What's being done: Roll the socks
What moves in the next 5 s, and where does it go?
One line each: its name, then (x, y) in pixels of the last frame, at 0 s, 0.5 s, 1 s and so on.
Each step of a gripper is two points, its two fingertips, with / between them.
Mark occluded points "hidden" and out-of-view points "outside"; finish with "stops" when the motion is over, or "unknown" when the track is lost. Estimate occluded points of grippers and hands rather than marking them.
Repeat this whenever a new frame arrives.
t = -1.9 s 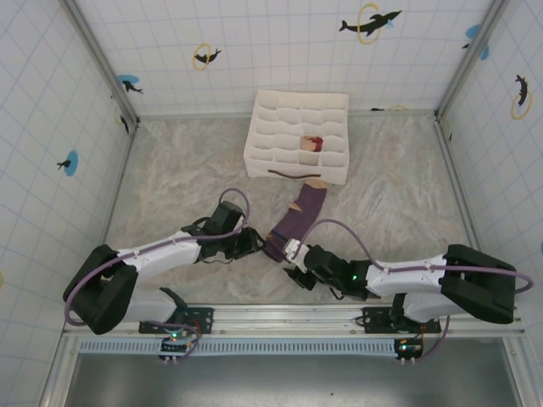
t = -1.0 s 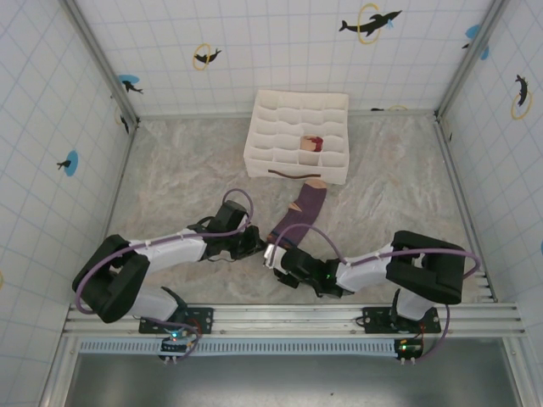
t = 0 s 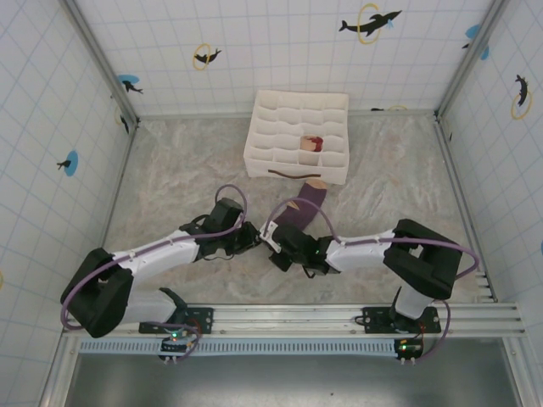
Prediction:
robot's left gripper: (256, 242)/(263, 239) (255, 241)/(262, 238) (255, 239)/(269, 233) (259, 236)/(272, 230) (267, 233)/(269, 232) (270, 230)/(271, 229) (270, 234)/(271, 233) (269, 235)/(271, 234) (254, 235)/(271, 226) (261, 230)/(272, 224) (271, 229)/(280, 225)
robot's right gripper: (270, 247)/(271, 246) (276, 239)/(276, 238) (280, 236)/(280, 236) (280, 241)/(281, 240) (281, 240)/(281, 239) (275, 243)/(288, 231) (276, 250)/(285, 236) (281, 244)/(282, 243) (281, 238)/(282, 236) (282, 235)/(283, 235) (286, 236)/(287, 236)

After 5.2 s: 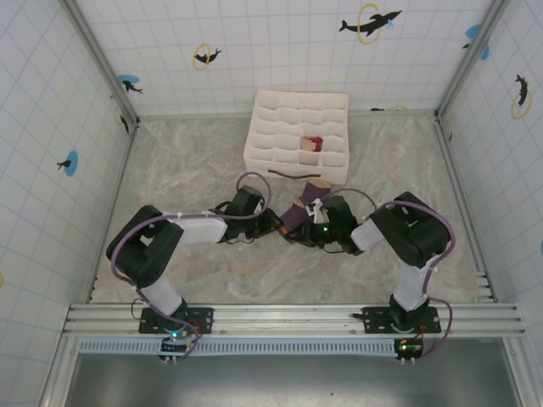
purple sock with tan toe and heel: (305, 210) (303, 211) (298, 215) (294, 219) (294, 218) (295, 215) (296, 214) (296, 213) (295, 215) (294, 221) (295, 224)
robot's left gripper: (273, 227)/(282, 223) (277, 224)/(278, 223) (263, 231)/(264, 231) (261, 236)/(262, 235) (261, 237)/(263, 236) (251, 231)/(268, 225) (255, 234)/(269, 228) (266, 231)/(274, 226) (270, 231)/(272, 230) (266, 239)/(268, 239) (266, 241)/(268, 241)
robot's right gripper: (287, 236)/(288, 236) (289, 232)/(295, 235) (284, 239)/(297, 232) (272, 256)/(280, 241) (274, 245)/(276, 242) (276, 239)/(277, 237) (279, 236)/(281, 236) (280, 235)/(281, 236) (283, 231)/(292, 231) (272, 252)/(283, 237) (274, 255)/(280, 242)

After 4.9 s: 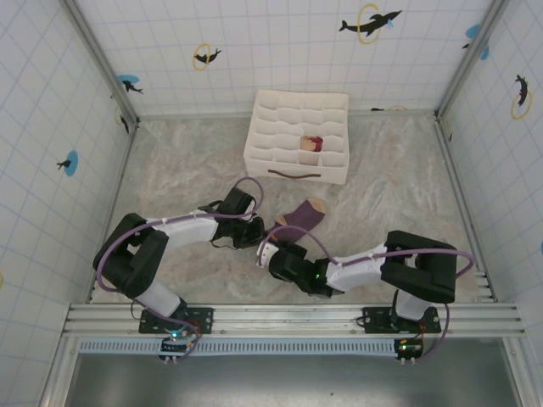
robot's left gripper: (266, 241)/(268, 240) (261, 241)/(270, 238) (254, 239)/(270, 234) (262, 232)/(274, 227) (273, 227)/(277, 225) (269, 228)/(270, 228) (263, 235)/(265, 234) (262, 236)/(264, 235) (252, 239)/(269, 231) (253, 235)/(270, 227) (263, 236)/(277, 229)
robot's right gripper: (272, 256)/(280, 241) (277, 247)/(278, 244) (278, 236)/(280, 234) (281, 234)/(283, 234) (282, 235)/(284, 235) (282, 239)/(294, 238) (272, 255)/(283, 239) (270, 247)/(275, 239) (278, 241)/(280, 238) (285, 237)/(286, 236) (283, 235)/(285, 235)

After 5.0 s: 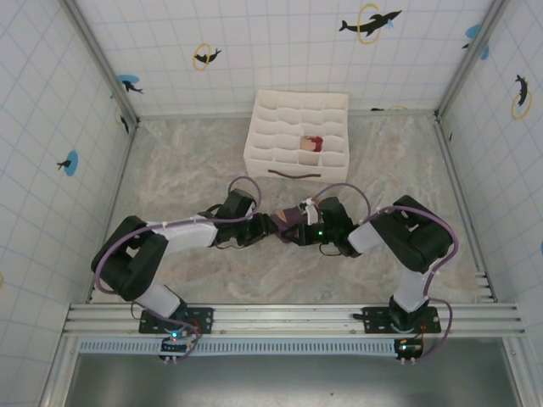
purple sock with tan toe and heel: (298, 218) (301, 218) (295, 220) (287, 224) (285, 223) (282, 214) (283, 204) (283, 204) (285, 204) (285, 205) (285, 208)
robot's left gripper: (263, 236)/(277, 229) (281, 228)/(284, 227) (272, 228)/(274, 227) (265, 235)/(267, 234) (263, 235)/(266, 234) (258, 238)/(270, 232) (258, 235)/(273, 227) (259, 232)/(274, 224) (263, 227)/(276, 220) stops
robot's right gripper: (283, 235)/(285, 235) (287, 233)/(289, 234) (289, 243)/(301, 239) (270, 250)/(284, 232) (263, 240)/(271, 227) (275, 236)/(275, 236) (280, 238)/(280, 238) (279, 239)/(279, 239) (282, 245)/(289, 240) (278, 232)/(289, 220) (276, 226)/(283, 219)

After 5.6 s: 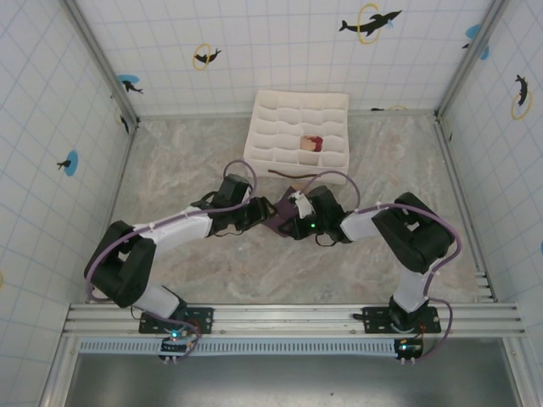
purple sock with tan toe and heel: (285, 212) (291, 217) (294, 218) (292, 219) (288, 223) (287, 221) (287, 217) stops
robot's left gripper: (261, 219)/(276, 211) (260, 230)/(274, 222) (273, 230)/(279, 225) (271, 227)/(272, 226) (266, 232)/(268, 231) (265, 233)/(266, 232) (254, 234)/(271, 225) (257, 230)/(274, 222) (264, 222)/(279, 214) (273, 216)/(276, 214) (264, 224)/(268, 222)
robot's right gripper: (280, 230)/(283, 229) (283, 235)/(285, 236) (284, 234)/(286, 235) (288, 231)/(297, 231) (270, 245)/(284, 230) (269, 246)/(277, 233) (274, 232)/(274, 231) (277, 226)/(278, 226) (282, 223)/(283, 223) (283, 220)/(286, 221) (271, 231)/(285, 220)

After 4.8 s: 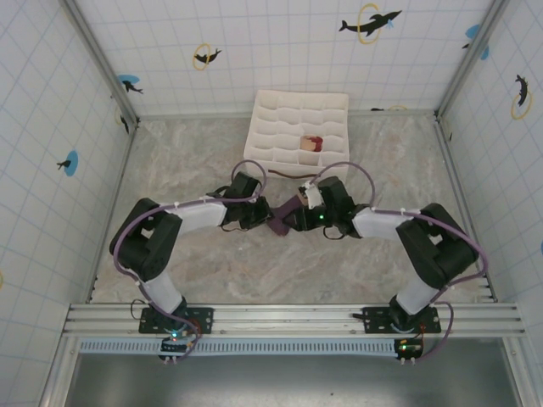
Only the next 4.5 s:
purple sock with tan toe and heel: (288, 212) (284, 222) (282, 226) (283, 228) (283, 227) (287, 223) (294, 221) (298, 222) (299, 222) (291, 226)
robot's left gripper: (269, 218)/(272, 217) (260, 230)/(263, 229) (258, 231)/(261, 229) (261, 233)/(264, 231) (263, 232)/(267, 231) (258, 233)/(275, 225) (260, 234)/(277, 226) (275, 228)/(288, 220) (283, 224)/(285, 223) (273, 225)/(276, 224)
robot's right gripper: (283, 220)/(294, 217) (267, 247)/(280, 231) (267, 247)/(279, 231) (266, 244)/(278, 230) (268, 241)/(276, 232) (274, 232)/(277, 230) (286, 228)/(288, 228) (290, 228)/(292, 229) (291, 227)/(295, 228) (279, 230)/(291, 222)

